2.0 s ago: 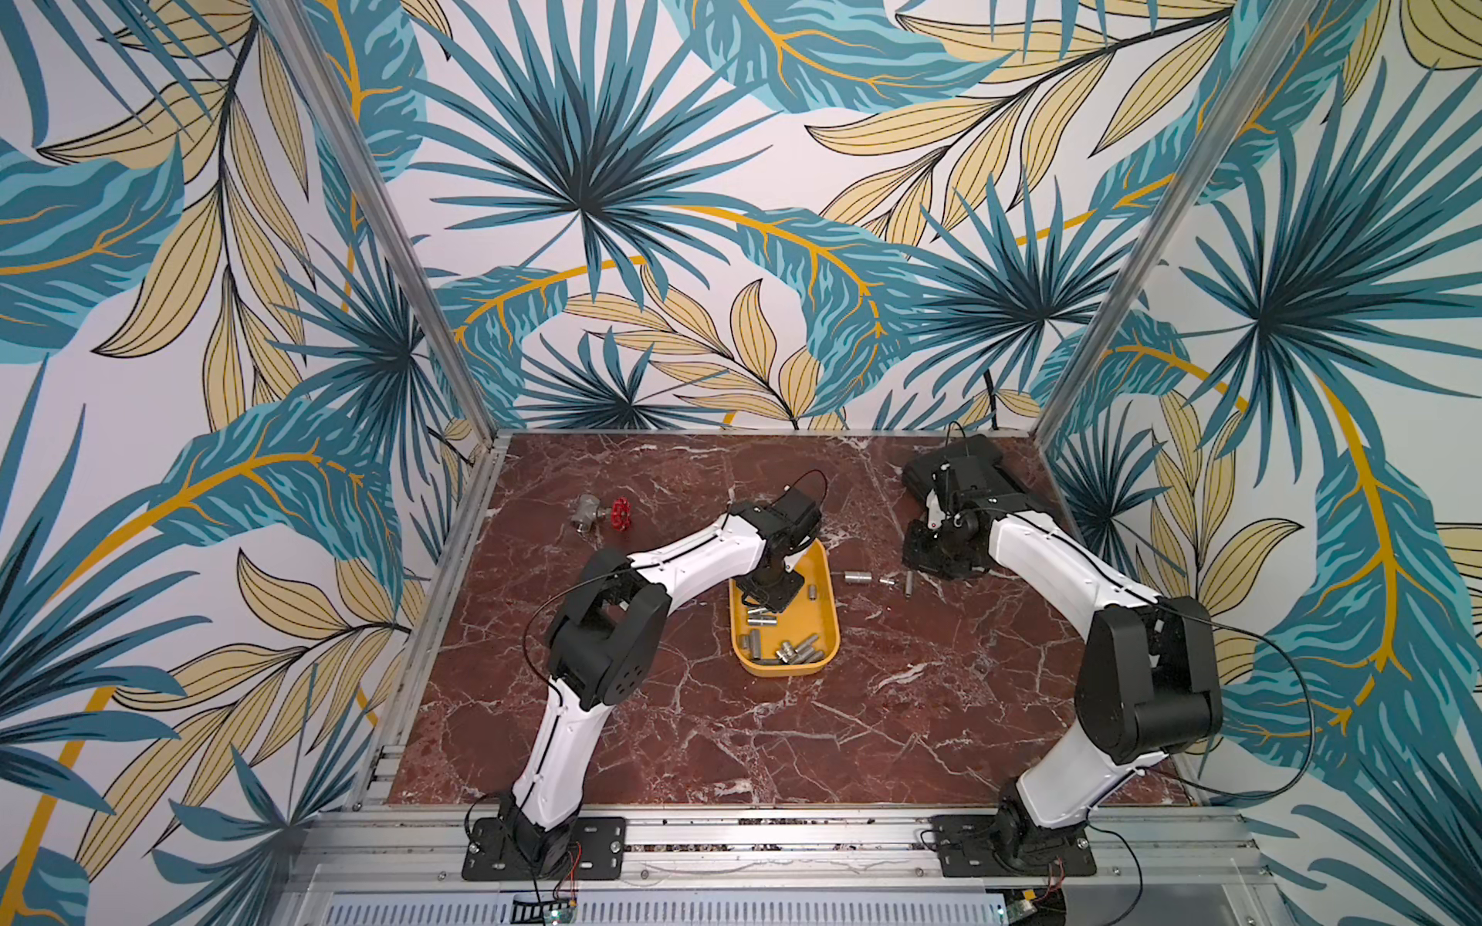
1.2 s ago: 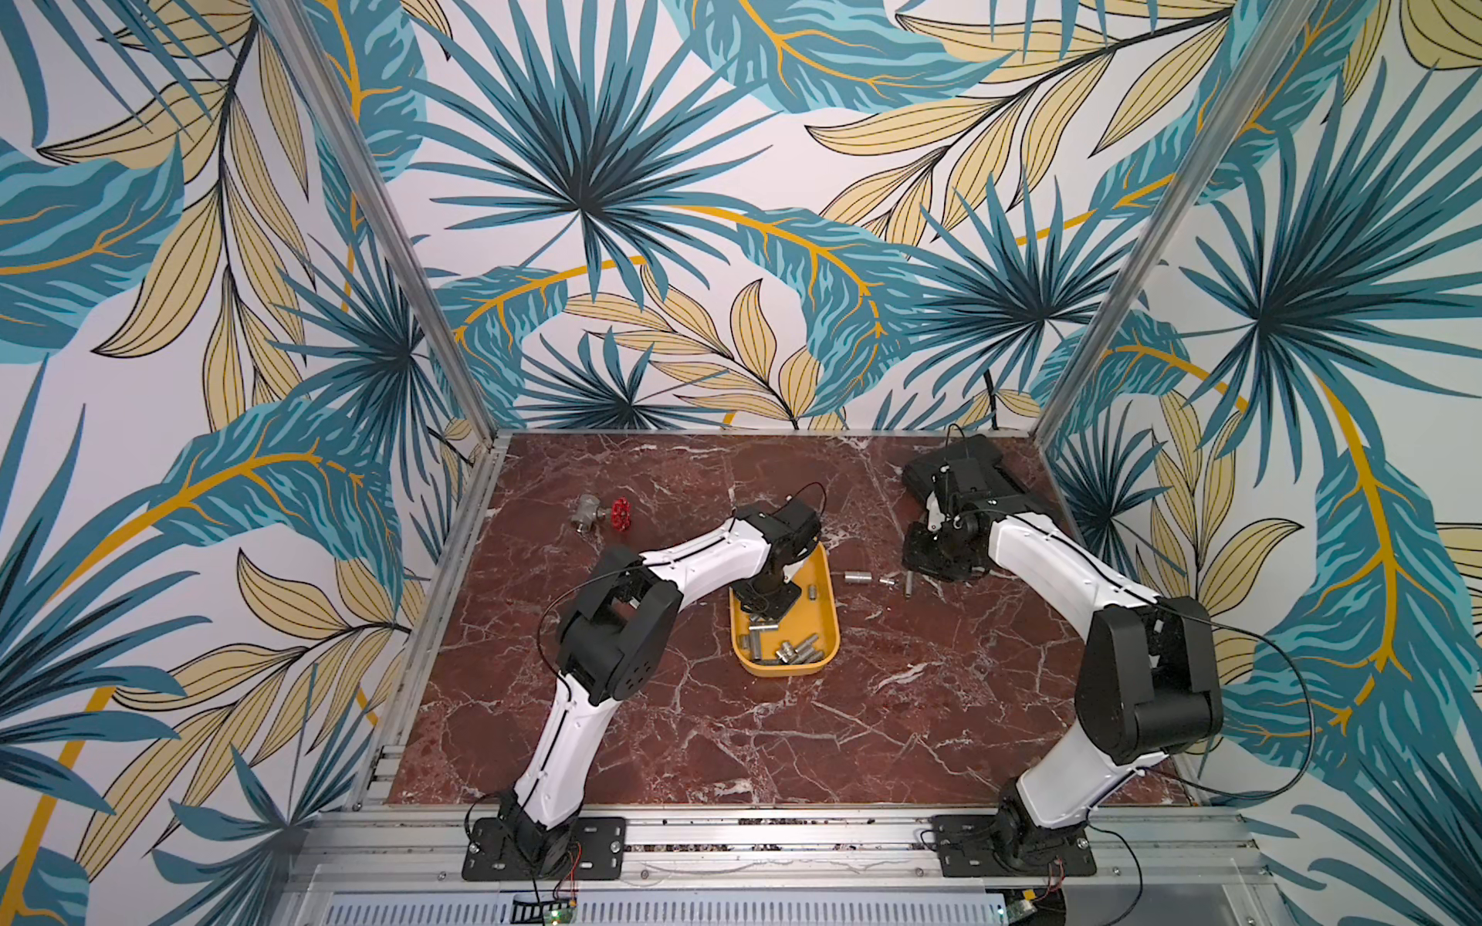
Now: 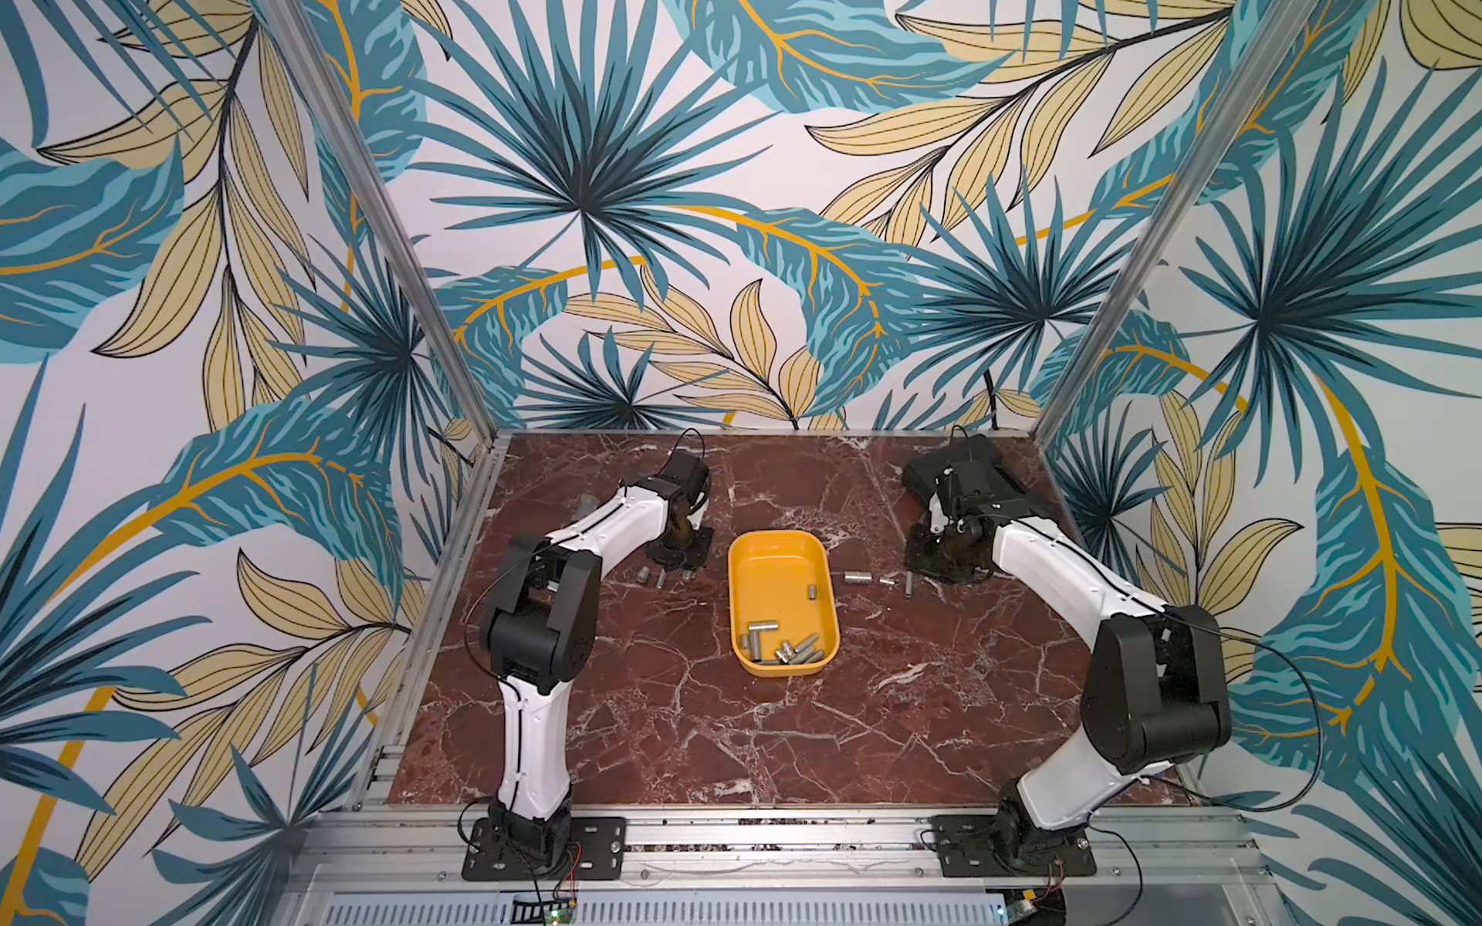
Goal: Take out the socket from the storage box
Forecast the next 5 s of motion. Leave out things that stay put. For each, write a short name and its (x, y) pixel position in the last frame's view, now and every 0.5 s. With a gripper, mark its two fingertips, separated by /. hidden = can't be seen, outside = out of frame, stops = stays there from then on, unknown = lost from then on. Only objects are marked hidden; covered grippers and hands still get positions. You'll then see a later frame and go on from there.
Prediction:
robot's left gripper: (687, 563)/(697, 564) (679, 573)/(688, 574) (677, 571)/(692, 574) (676, 571)/(692, 574) (677, 563)/(694, 565) (655, 541)/(677, 542) (636, 560)/(658, 559) stops
robot's right gripper: (907, 563)/(922, 568) (908, 566)/(922, 571) (908, 566)/(922, 571) (907, 566)/(922, 571) (906, 563)/(921, 567) (805, 557)/(821, 553) (763, 612)/(776, 603) (763, 624)/(775, 613) (765, 631)/(777, 621) (778, 628)/(784, 623) (811, 558)/(818, 555)

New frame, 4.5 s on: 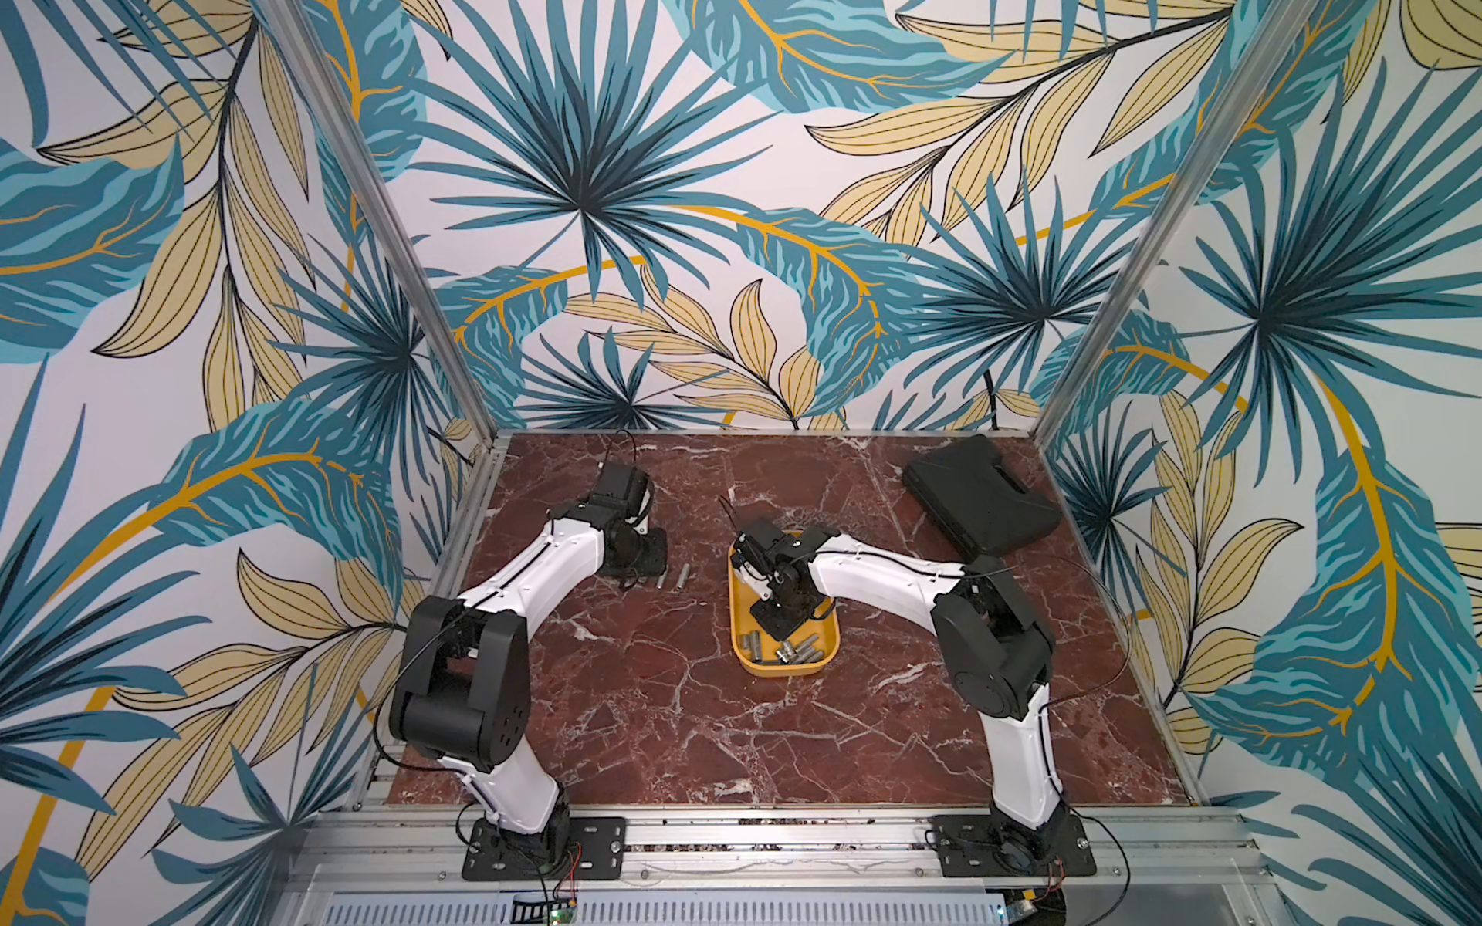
robot's left gripper: (641, 565)/(663, 562) (641, 565)/(664, 563) (645, 565)/(667, 563) (646, 565)/(668, 563) (646, 565)/(668, 563) (646, 565)/(668, 563) (646, 565)/(669, 563) (684, 555)/(707, 556) (764, 566)/(787, 573) (793, 585)/(814, 593) (802, 583)/(823, 592)
robot's right gripper: (778, 628)/(784, 623) (811, 558)/(818, 555) (857, 617)/(864, 616) (856, 636)/(863, 636) (851, 623)/(858, 623) (857, 612)/(864, 612) (854, 612)/(870, 613) (863, 574)/(882, 576) (878, 577)/(896, 580) (885, 583)/(903, 587) (883, 587)/(901, 592)

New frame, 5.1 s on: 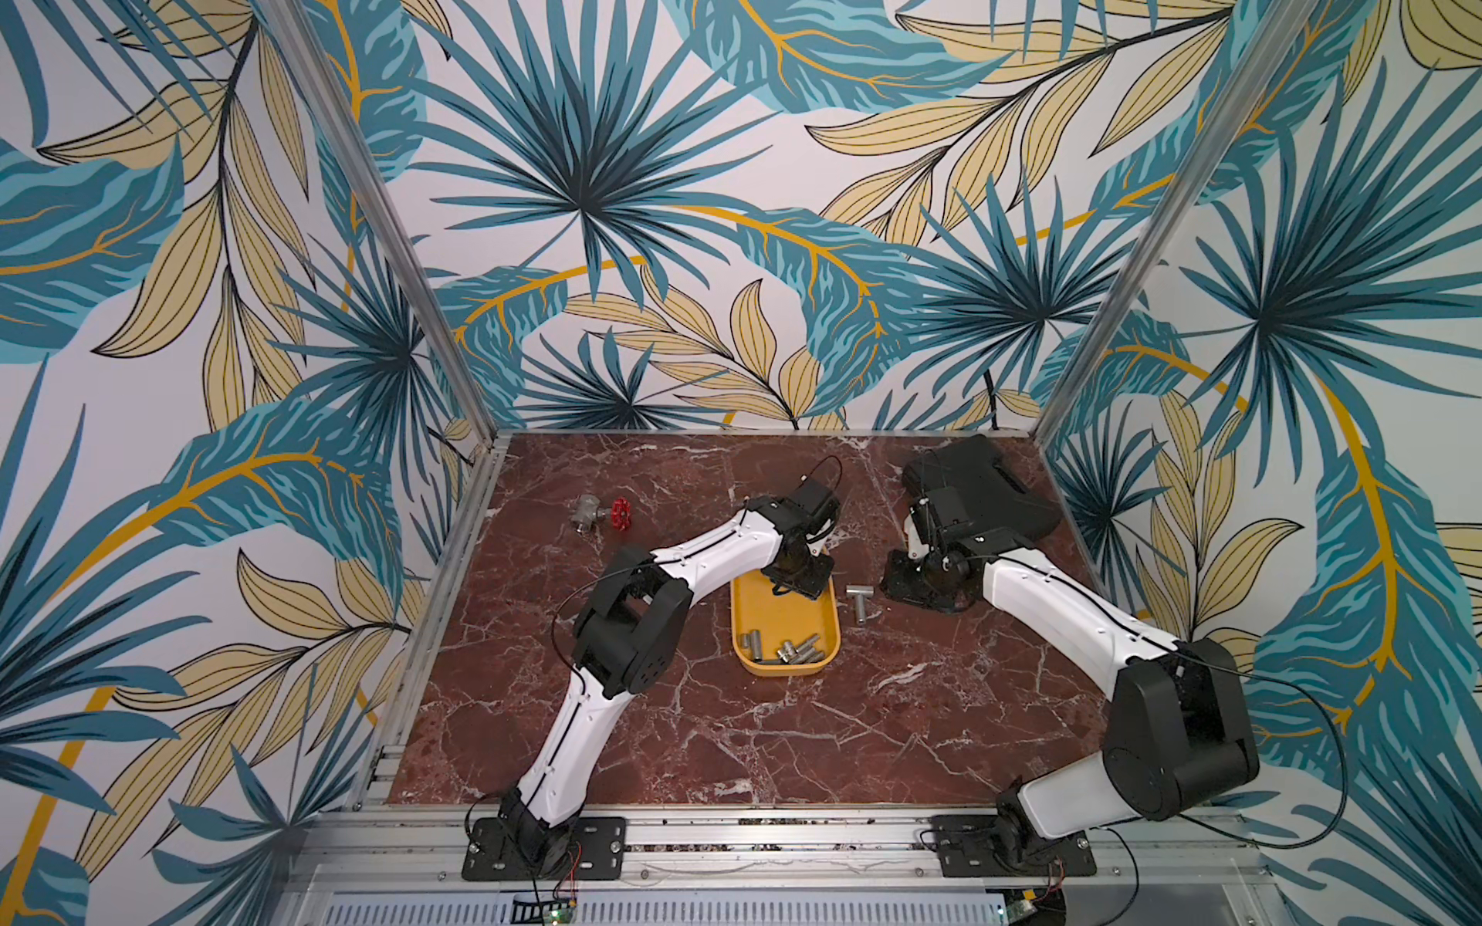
robot's left gripper: (802, 584)/(823, 592) (804, 585)/(825, 594) (804, 590)/(824, 598) (797, 587)/(814, 595) (795, 587)/(803, 591) (770, 563)/(778, 566) (680, 568)/(689, 568) (674, 599)/(682, 600) (672, 608)/(681, 608) stops

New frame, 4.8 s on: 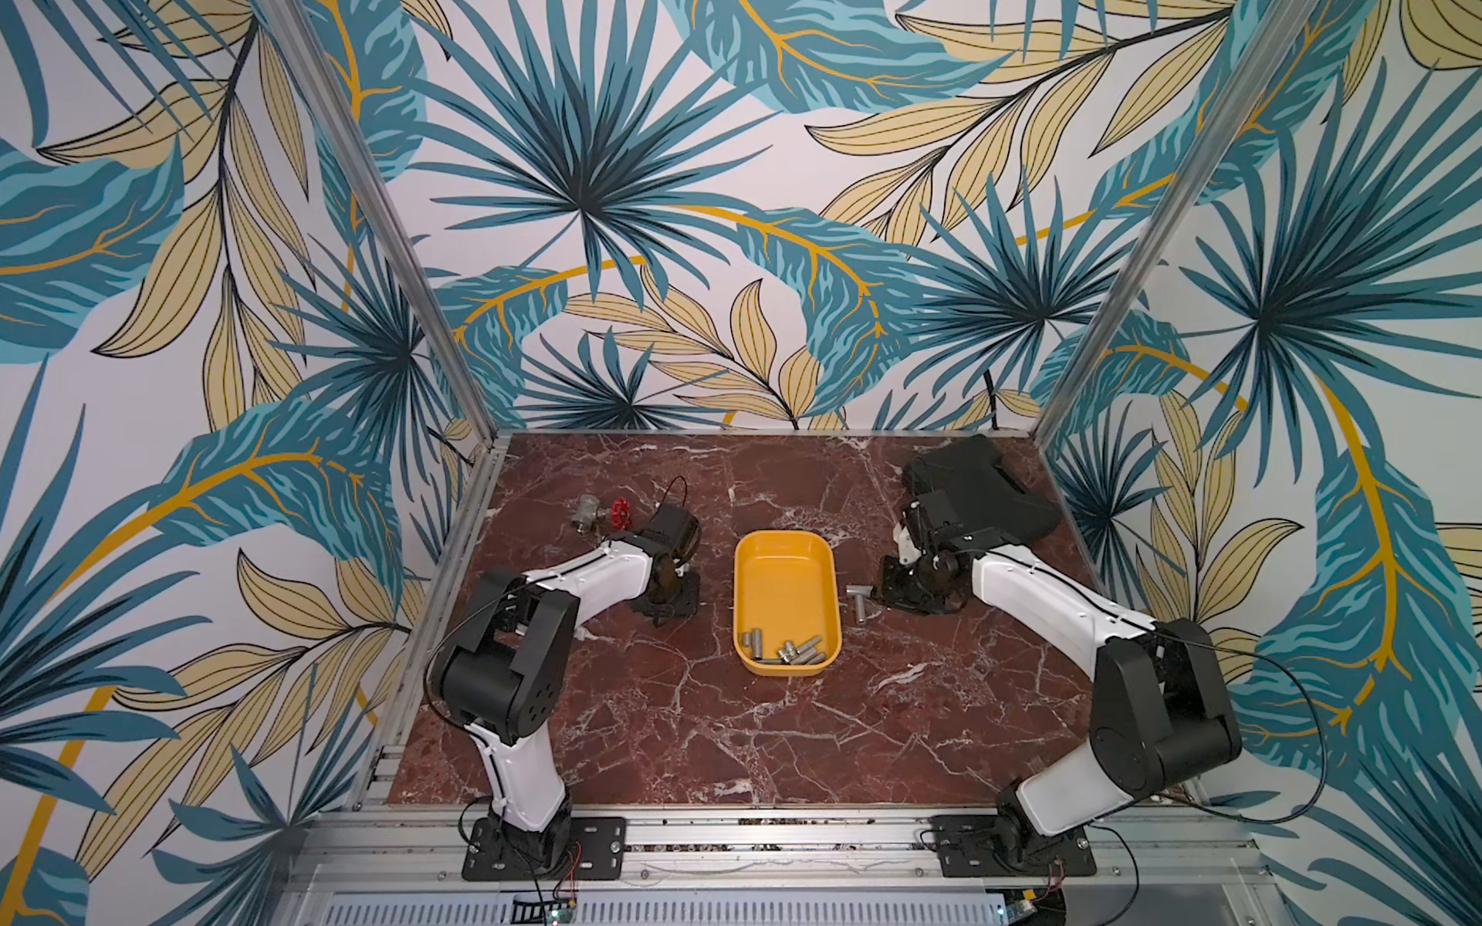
silver metal socket: (757, 641) (757, 641) (757, 641) (757, 641) (757, 641) (757, 641) (757, 641) (753, 641) (753, 655) (743, 597) (745, 584)
silver metal socket: (811, 644) (811, 644) (811, 644) (811, 644) (811, 644) (811, 644) (811, 644) (808, 644) (776, 637) (773, 602) (775, 590)
short silver socket: (790, 651) (790, 651) (790, 651) (790, 651) (790, 651) (790, 651) (790, 651) (787, 651) (769, 655) (757, 593) (760, 578)
silver metal socket: (808, 655) (808, 655) (808, 655) (808, 655) (808, 655) (808, 655) (808, 655) (804, 655) (783, 657) (776, 590) (779, 579)
robot's right gripper: (873, 596)/(890, 600) (873, 596)/(890, 600) (873, 594)/(889, 598) (869, 586)/(886, 590) (839, 586)/(857, 589) (823, 589)/(841, 591) (823, 603)/(832, 603) (824, 604)/(826, 604) (821, 618)/(823, 618) stops

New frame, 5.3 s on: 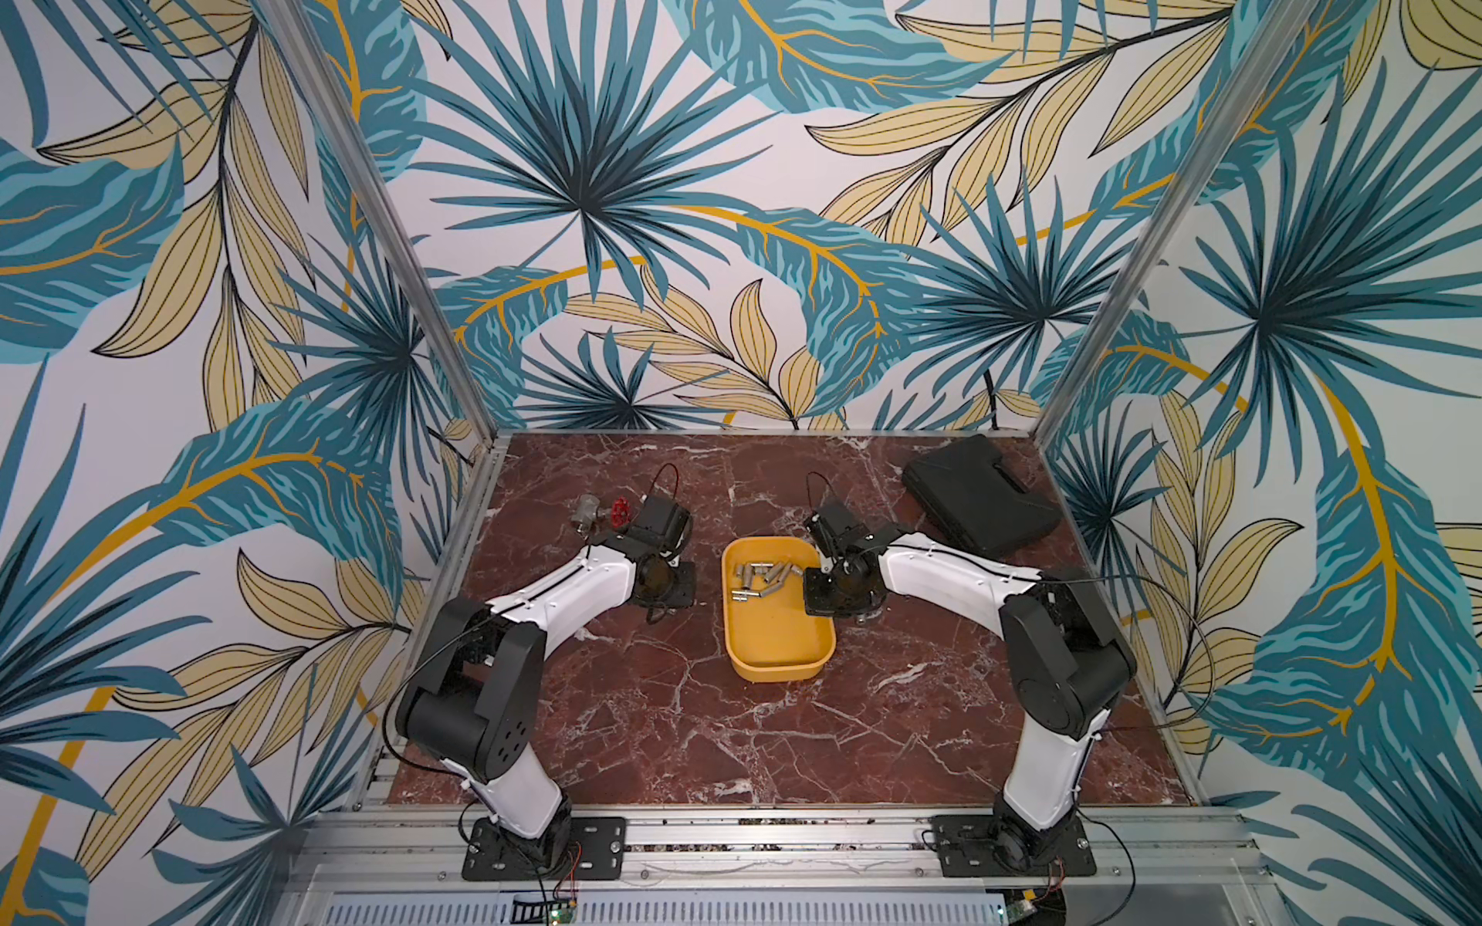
silver metal socket: (776, 583) (779, 592) (785, 603) (797, 619) (806, 632) stops
robot's right gripper: (819, 609)/(820, 609) (816, 613)/(831, 614) (804, 568)/(823, 569) (781, 604)/(799, 604) (774, 605)/(792, 605) (757, 595)/(774, 593) (749, 592)/(766, 590) (743, 591)/(762, 589) (743, 588)/(760, 588) (754, 594)/(764, 593) (766, 594)/(770, 593)

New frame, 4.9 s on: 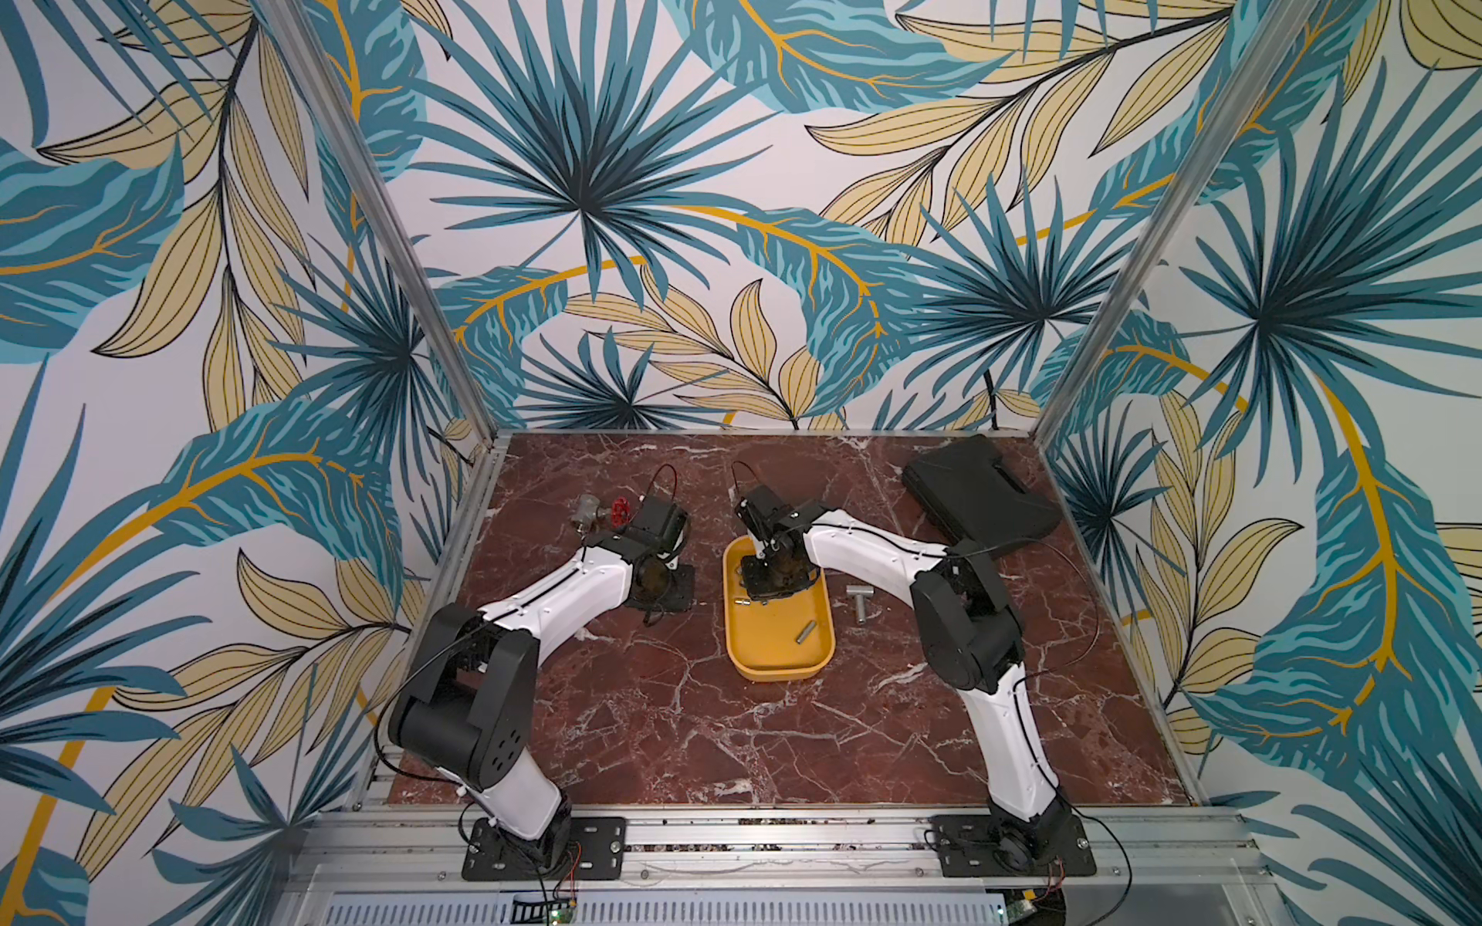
robot's left gripper: (666, 598)/(686, 598) (670, 596)/(691, 597) (694, 584)/(715, 586) (721, 565)/(742, 569) (742, 565)/(763, 571) (741, 568)/(762, 575) (743, 570)/(764, 578) (745, 577)/(763, 585) (752, 579)/(761, 583) (739, 537)/(749, 540) (653, 588)/(663, 588)
robot's right gripper: (762, 595)/(766, 594) (815, 546)/(820, 546) (887, 602)/(892, 603) (886, 609)/(890, 610) (887, 610)/(892, 611) (884, 609)/(896, 612) (887, 586)/(900, 588) stops

